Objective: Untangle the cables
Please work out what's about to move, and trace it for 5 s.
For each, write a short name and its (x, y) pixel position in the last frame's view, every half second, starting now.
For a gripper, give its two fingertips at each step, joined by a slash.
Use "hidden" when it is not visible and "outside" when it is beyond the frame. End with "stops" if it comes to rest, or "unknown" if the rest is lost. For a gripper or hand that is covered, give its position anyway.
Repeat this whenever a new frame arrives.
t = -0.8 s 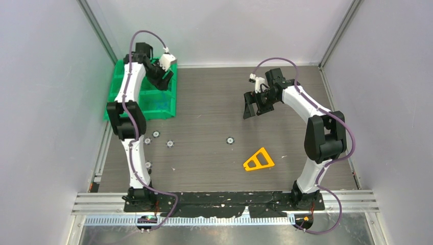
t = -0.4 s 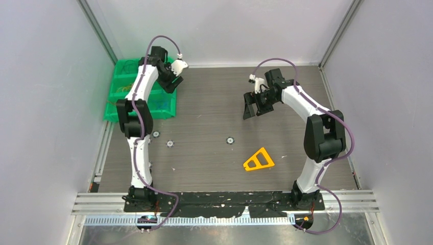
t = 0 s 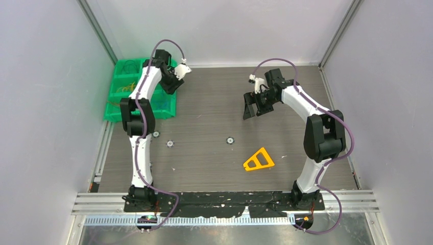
robot's left gripper: (169, 88)/(173, 93) (172, 92)/(172, 92) (165, 85)/(167, 89) (160, 88)/(165, 90) (161, 95)/(166, 96) (164, 96)/(167, 96) (168, 97)/(168, 97) (160, 98)/(161, 98) (150, 110)/(151, 110) (147, 111)/(148, 111) (142, 108)/(151, 110)

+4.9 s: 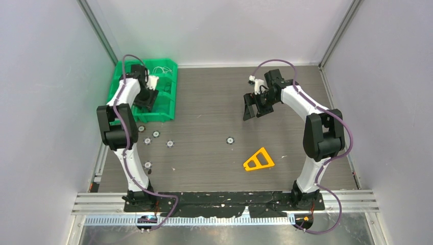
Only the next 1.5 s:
robot's left gripper: (142, 109)/(151, 112) (141, 91)/(158, 96) (137, 78)/(156, 83) (144, 107)/(163, 108)
robot's right gripper: (244, 119)/(257, 116) (245, 119)/(257, 116) (262, 111)/(276, 107) (284, 118)/(301, 115)

